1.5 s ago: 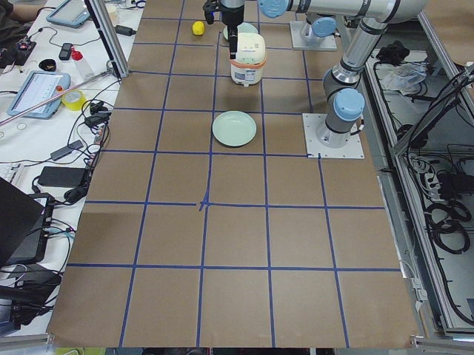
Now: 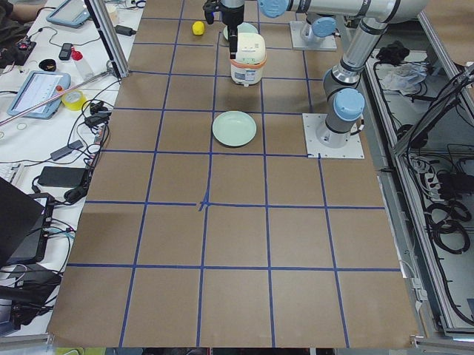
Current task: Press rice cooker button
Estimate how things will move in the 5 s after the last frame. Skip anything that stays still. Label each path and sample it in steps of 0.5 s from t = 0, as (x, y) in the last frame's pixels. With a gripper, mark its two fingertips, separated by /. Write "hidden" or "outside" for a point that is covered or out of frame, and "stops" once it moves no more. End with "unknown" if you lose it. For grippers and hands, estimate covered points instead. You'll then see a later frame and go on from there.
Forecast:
right gripper: outside outside outside (241, 28)/(241, 27) (242, 30)/(242, 29) (244, 33)/(244, 32) (246, 36)/(246, 34) (246, 36)/(246, 35) (247, 37)/(247, 35) (244, 34)/(244, 32) outside

